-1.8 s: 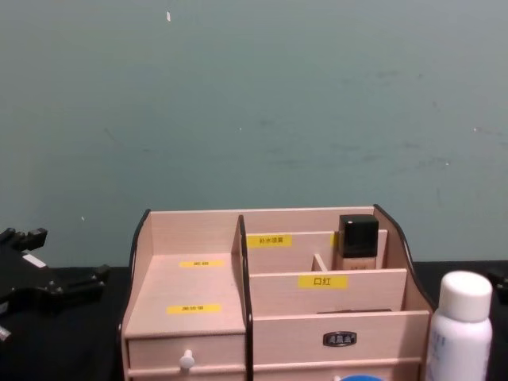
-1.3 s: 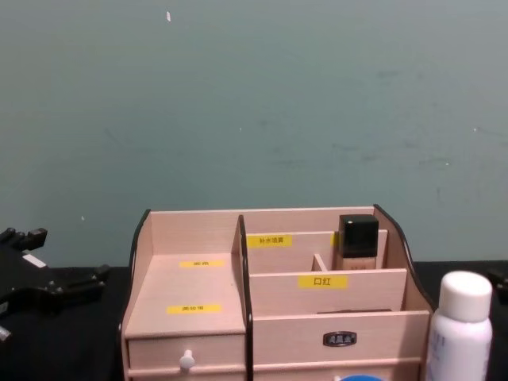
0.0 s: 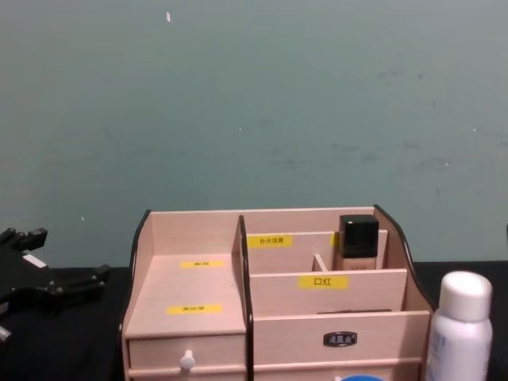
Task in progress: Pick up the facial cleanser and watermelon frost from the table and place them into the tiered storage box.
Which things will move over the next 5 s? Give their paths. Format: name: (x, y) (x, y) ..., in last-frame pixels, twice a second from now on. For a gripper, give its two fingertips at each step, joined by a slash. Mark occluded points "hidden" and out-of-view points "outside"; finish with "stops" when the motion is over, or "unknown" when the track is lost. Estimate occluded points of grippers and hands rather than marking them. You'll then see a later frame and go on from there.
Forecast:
white spray bottle: (459, 362) (459, 362) (459, 362) (459, 362) (459, 362) (459, 362) (462, 361) (464, 360) (469, 357) (469, 337) (453, 270)
robot's right gripper: outside (505, 330)/outside (486, 367)/outside (457, 359)/(505, 315) (433, 347)/(480, 305) (429, 346)/(476, 304) (436, 336)/(467, 309) (437, 336)/(466, 310) (441, 338)/(470, 312) (444, 317)/(473, 292) (429, 246)/(459, 220)

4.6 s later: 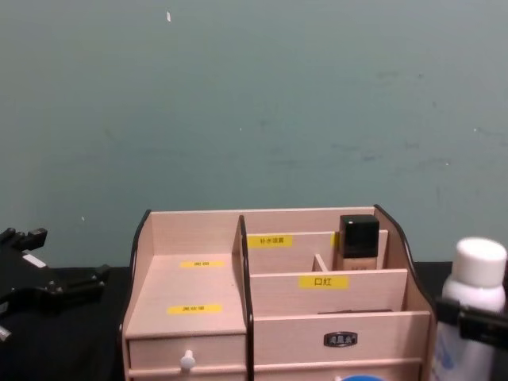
white spray bottle: (469, 332) (449, 254) (373, 207) (315, 190) (300, 183) (291, 188) (291, 205) (289, 230) (289, 234) (289, 239) (290, 243)
robot's right gripper: (443, 306)/(472, 281) (422, 230)/(452, 205) (342, 185)/(373, 162) (289, 170)/(321, 150) (275, 163)/(306, 144) (266, 167)/(296, 149) (269, 187)/(299, 169) (266, 217)/(295, 199) (268, 229)/(296, 211) (262, 231)/(304, 204) (274, 192)/(323, 161)

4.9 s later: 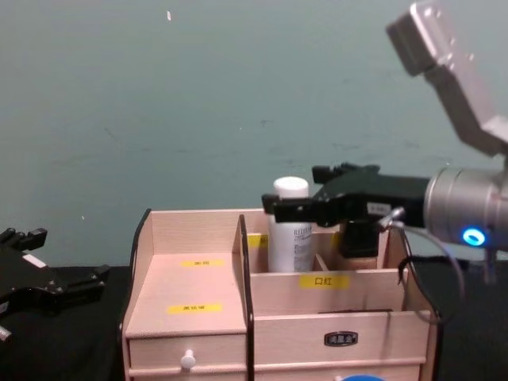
robot's right gripper: (269, 203)/(317, 174) (312, 193)/(365, 154) (382, 324)/(433, 266) outside/(442, 377) outside/(413, 379) outside/(390, 378) outside outside outside outside/(377, 377) outside/(363, 342)

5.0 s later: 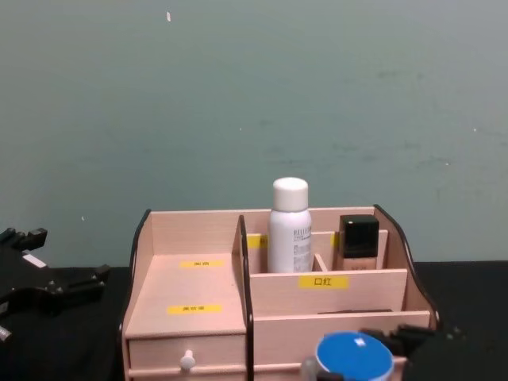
clear jar with blue lid: (349, 379) (288, 347) (234, 314) (209, 287) (201, 272) (200, 273) (199, 277) stops
robot's right gripper: outside/(363, 342) (257, 343)/(298, 299) (201, 307)/(244, 269) (183, 280)/(226, 249) (172, 265)/(215, 238) (173, 265)/(214, 238) (169, 267)/(223, 232) (161, 241)/(221, 205) (218, 175)/(281, 145) (382, 120)/(447, 96) (472, 155)/outside

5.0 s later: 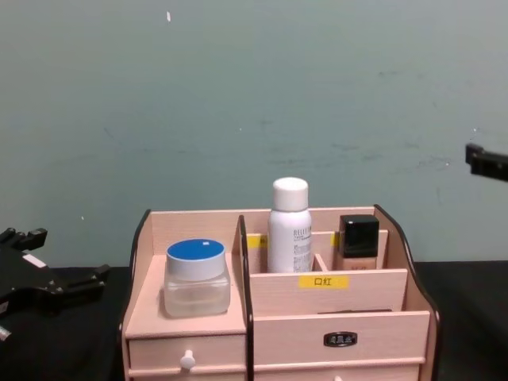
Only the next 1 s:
robot's right gripper: (472, 155)/outside (467, 209)/outside (468, 209)/outside

